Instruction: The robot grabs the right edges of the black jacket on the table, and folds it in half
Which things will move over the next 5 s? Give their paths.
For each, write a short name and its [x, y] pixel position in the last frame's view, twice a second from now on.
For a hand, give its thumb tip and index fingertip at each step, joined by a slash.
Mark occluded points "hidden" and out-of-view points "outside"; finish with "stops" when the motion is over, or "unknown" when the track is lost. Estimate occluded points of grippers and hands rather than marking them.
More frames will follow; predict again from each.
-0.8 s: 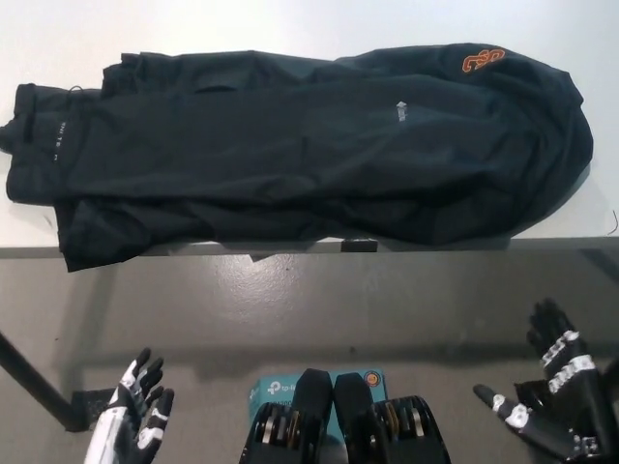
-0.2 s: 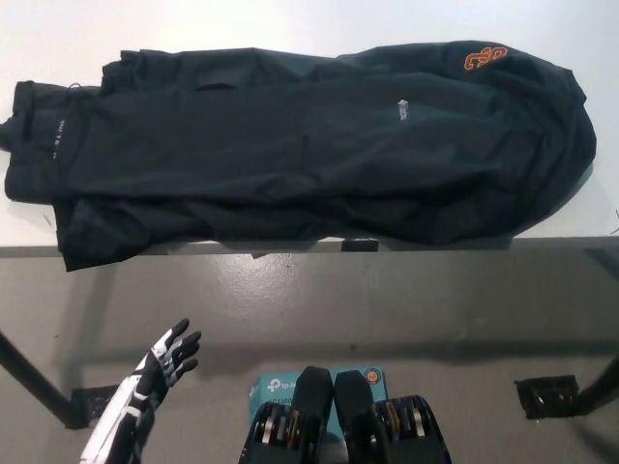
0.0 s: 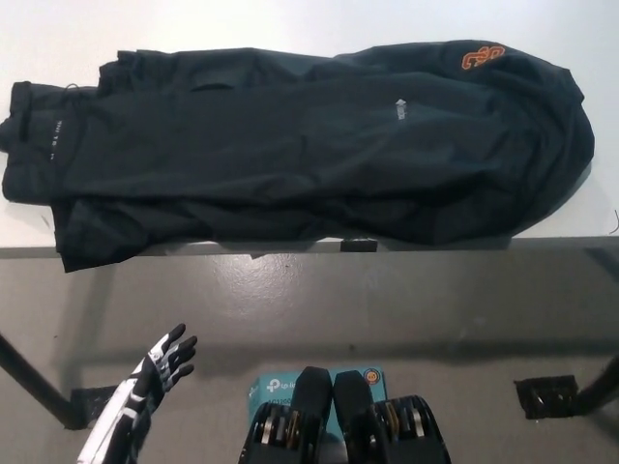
black jacket: [302, 151] [302, 151] [302, 151] [302, 151] [300, 150] [295, 149] [289, 148] [288, 147] [316, 136] [359, 124] [312, 130]
left robot hand: [148, 358]/[183, 326] [133, 361]/[166, 330] [133, 362]/[166, 331] [133, 360]/[166, 328] [131, 354]/[164, 322] [127, 350]/[161, 317] [123, 343]/[157, 309] [120, 336]/[153, 302] [118, 331]/[152, 296] [118, 328]/[152, 294] [120, 323]/[154, 288]
right robot hand: outside outside outside [584, 119]/[613, 112] [565, 122]/[596, 117] [538, 113]/[570, 107] [517, 108]/[544, 102] [518, 101]/[536, 94] [543, 56]/[560, 50] outside outside

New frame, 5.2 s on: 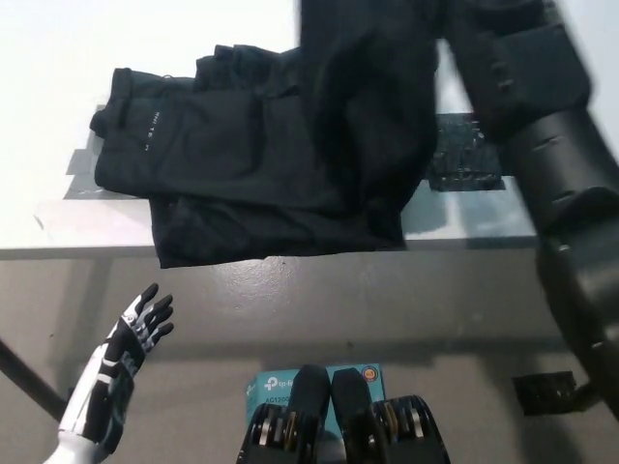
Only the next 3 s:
black jacket: [285, 135] [253, 132] [240, 137] [234, 143] [237, 151] stops
left robot hand: [122, 320]/[156, 285] [137, 316]/[171, 282] [153, 315]/[186, 283] [162, 312]/[196, 282] [167, 305]/[200, 278] [170, 300]/[203, 273] [168, 307]/[202, 278]
right robot hand: outside [166, 85]/[174, 33] [117, 130]/[117, 65] [93, 156]/[85, 70] outside outside [458, 291]/[503, 195]

